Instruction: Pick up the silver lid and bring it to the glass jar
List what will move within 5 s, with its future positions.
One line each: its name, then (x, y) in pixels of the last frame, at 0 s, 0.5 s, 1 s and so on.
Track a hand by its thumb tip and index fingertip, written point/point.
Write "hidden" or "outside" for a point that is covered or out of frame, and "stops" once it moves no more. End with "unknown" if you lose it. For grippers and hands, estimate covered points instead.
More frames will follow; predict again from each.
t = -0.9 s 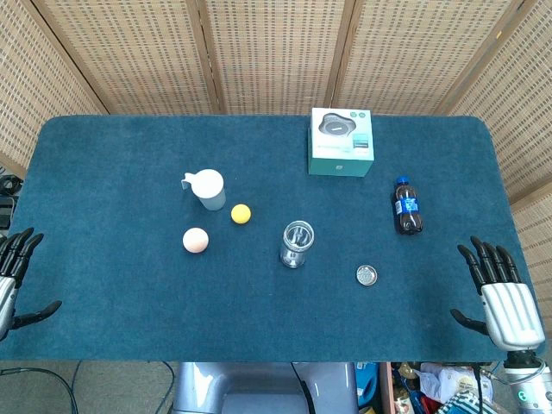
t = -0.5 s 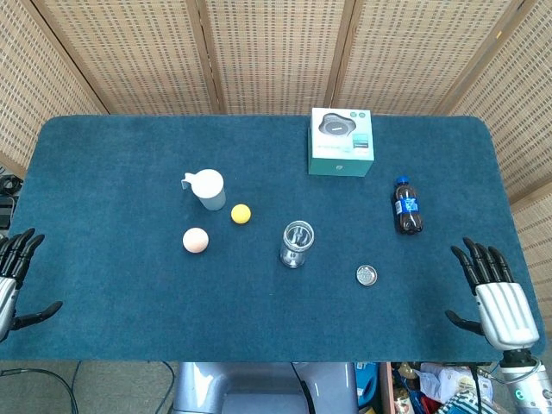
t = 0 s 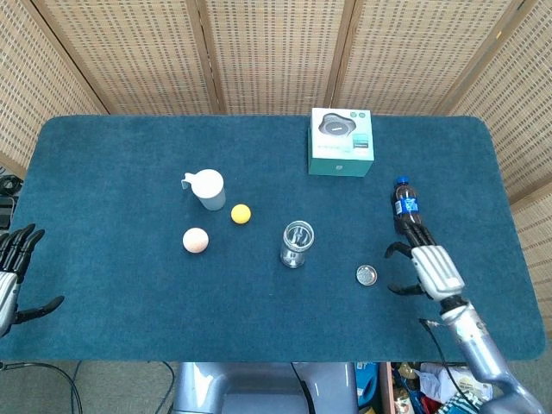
round silver lid: (367, 275) (367, 275) (367, 275) (367, 275) (367, 275) (368, 276) (376, 273) (396, 256) (358, 217) (322, 226) (301, 232)
right robot hand: (388, 286)/(386, 255) (374, 284)/(370, 259) (367, 281)/(364, 263) (369, 279)/(368, 266) (366, 278)/(366, 268) (366, 278)/(367, 269) (374, 276)/(378, 268) (395, 258)/(398, 250) (357, 219)/(361, 211) (321, 227)/(323, 220) (299, 232)/(301, 226)

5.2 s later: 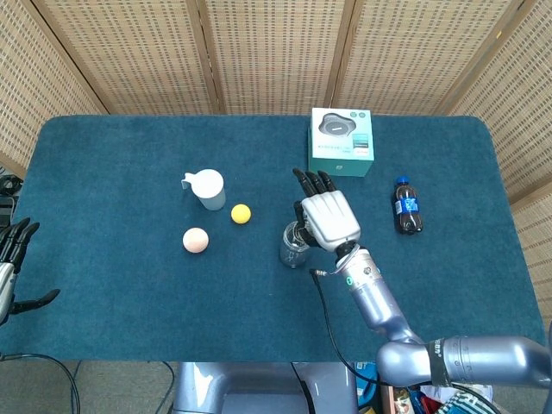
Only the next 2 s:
right robot hand: (299, 231)/(301, 226) (300, 235)/(301, 229) (304, 248)/(285, 185) (370, 269)/(362, 207) (436, 291)/(439, 229)

